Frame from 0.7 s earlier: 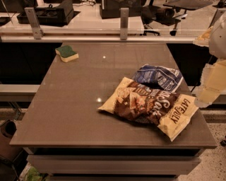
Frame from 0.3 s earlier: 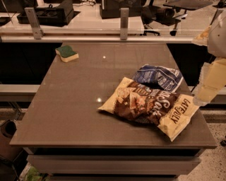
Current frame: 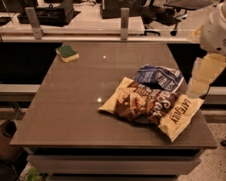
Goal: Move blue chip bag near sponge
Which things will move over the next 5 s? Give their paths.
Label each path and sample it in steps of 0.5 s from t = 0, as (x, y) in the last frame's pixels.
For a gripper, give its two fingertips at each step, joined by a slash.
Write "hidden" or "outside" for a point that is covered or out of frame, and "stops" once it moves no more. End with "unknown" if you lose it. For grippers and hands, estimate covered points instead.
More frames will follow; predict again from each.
blue chip bag: (158, 78) (158, 78) (158, 78) (157, 78) (156, 78) (155, 78) (154, 76) (154, 75) (155, 73) (155, 67) (151, 55)
robot gripper with yellow fingers: (191, 95)/(189, 40) (174, 87)/(177, 40) (162, 85)/(170, 46) (154, 87)/(165, 56) (149, 92)/(161, 64) (146, 94)/(157, 72) (148, 88)/(154, 75) (149, 83)/(153, 77) (150, 80)/(153, 76) (150, 74)/(153, 70) (146, 62)/(149, 58)

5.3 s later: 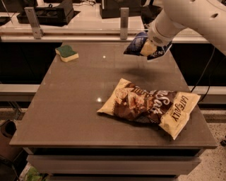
blue chip bag: (148, 47) (137, 41) (124, 36) (112, 33) (104, 34) (101, 39) (97, 43) (93, 43) (91, 42) (90, 43) (90, 46)
robot gripper with yellow fingers: (142, 54)/(145, 49) (131, 48)/(134, 44) (119, 43)/(122, 39) (108, 39)/(111, 35) (100, 39)/(103, 35) (97, 43)/(99, 40) (93, 48)/(96, 45) (88, 48)/(91, 44) (87, 47)/(90, 44) (86, 48)/(89, 44) (85, 49)/(88, 45)

